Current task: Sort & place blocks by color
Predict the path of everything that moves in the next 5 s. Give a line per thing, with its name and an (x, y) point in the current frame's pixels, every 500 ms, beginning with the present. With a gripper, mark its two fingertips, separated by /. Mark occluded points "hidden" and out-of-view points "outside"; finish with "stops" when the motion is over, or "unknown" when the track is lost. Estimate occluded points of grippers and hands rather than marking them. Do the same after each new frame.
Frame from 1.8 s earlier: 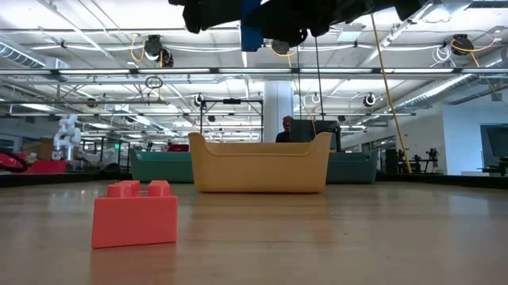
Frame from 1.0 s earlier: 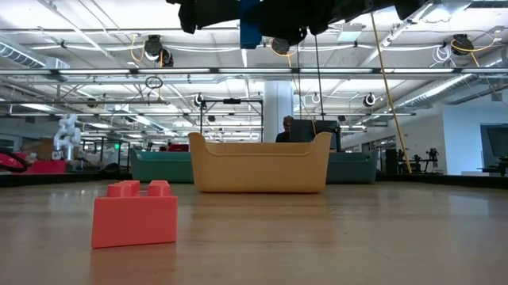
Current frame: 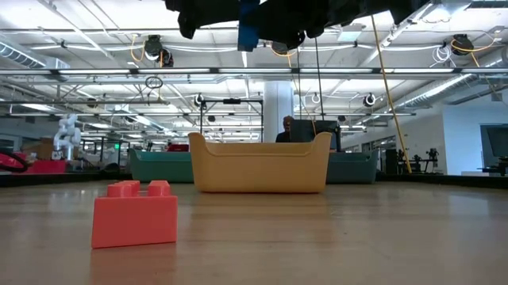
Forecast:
blue toy block: (248, 23) (227, 31) (206, 39) (188, 85) (185, 129) (187, 152) hidden hidden hidden hidden hidden
robot's left gripper: (256, 15)/(260, 1) (255, 7)/outside (224, 7)/outside (193, 77)/(201, 76) (188, 116)/(196, 116) (184, 122)/(201, 121) (198, 94)/(200, 76) (144, 8)/outside (10, 38)/outside outside outside
robot's right gripper: (244, 18)/(243, 27) (243, 11)/(242, 26) (248, 26)/(247, 39) (248, 26)/(247, 39) (247, 24)/(246, 37) (246, 22)/(245, 35) (260, 51)/(258, 62) (272, 18)/(266, 37) (251, 16)/(249, 39) (253, 20)/(252, 43) (261, 37)/(259, 57)

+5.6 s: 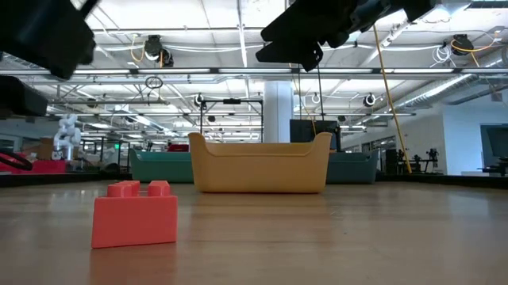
green toy block: hidden (161, 81) (208, 116) hidden hidden hidden hidden hidden hidden hidden hidden
red toy block: (135, 215) (135, 215) (135, 215) (135, 215) (135, 215) (135, 215) (135, 215) (142, 215) (203, 209) (308, 199) (355, 195)
robot's left gripper: outside (177, 93)/(176, 91) (221, 118)/(228, 119) (216, 113)/(223, 111) (231, 36)/(234, 21) outside outside outside outside outside outside
robot's right gripper: (263, 39)/(260, 58) (283, 72)/(276, 85) (285, 82)/(279, 93) (281, 76)/(279, 92) (288, 43)/(286, 68) outside/(255, 21) (174, 57)/(202, 88) (130, 146)/(177, 168) (208, 193)/(238, 193) (320, 156)/(326, 147) (335, 127)/(338, 123)

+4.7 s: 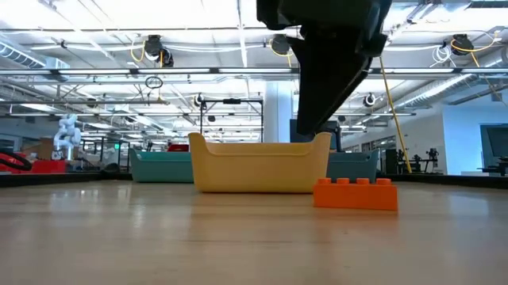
red toy block: (355, 195) (355, 195) (342, 150) (329, 106) (317, 62) (329, 101) (337, 141) hidden hidden hidden hidden
robot's left gripper: outside outside outside outside outside (200, 11)/outside (200, 26)/(197, 8) (208, 45)/(211, 32) (202, 53)/(206, 42) (198, 47)/(202, 34) (211, 45)/(215, 29)
robot's right gripper: (311, 125)/(319, 122) (348, 143)/(346, 134) (370, 194)/(367, 178) (334, 117)/(335, 115) (323, 68)/(327, 67) (328, 114)/(331, 112) (342, 138)/(348, 135) (329, 135)/(339, 133) (308, 103)/(312, 107) (298, 82)/(301, 91) (293, 80)/(295, 89)

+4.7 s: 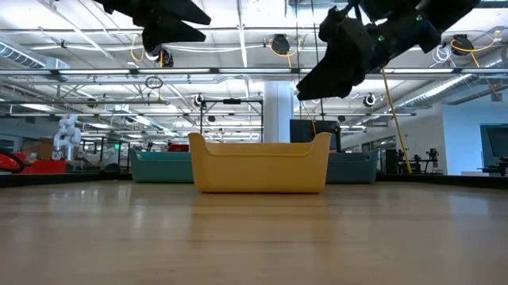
robot's left gripper: (205, 40)/(210, 24) (213, 50)/(216, 36) (218, 40)/(222, 28) (221, 30)/(225, 17) (204, 47)/(207, 35) (162, 67)/(161, 53) (142, 83)/(135, 70) (133, 101)/(125, 89) (131, 108)/(122, 96) (133, 105)/(126, 94) (134, 105)/(128, 95)
robot's right gripper: (298, 88)/(299, 97) (286, 66)/(287, 73) (282, 55)/(284, 65) (294, 59)/(296, 71) (329, 54)/(328, 68) (367, 58)/(361, 73) (374, 77)/(368, 90) (381, 102)/(376, 114) (392, 100)/(384, 114) (399, 96)/(390, 109) (399, 96)/(390, 108)

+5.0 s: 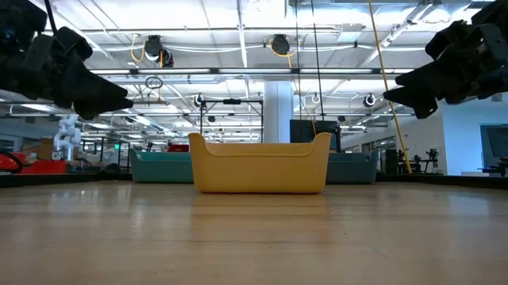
robot's left gripper: (134, 105)/(128, 95) (135, 102)/(130, 93) (136, 100)/(130, 91) (132, 104)/(130, 101) (132, 90)/(132, 90) (132, 90)/(132, 90) (133, 81)/(133, 80) stops
robot's right gripper: (399, 96)/(390, 108) (398, 113)/(390, 123) (396, 118)/(388, 127) (394, 119)/(389, 123) (394, 110)/(394, 110) (397, 108)/(397, 108) stops

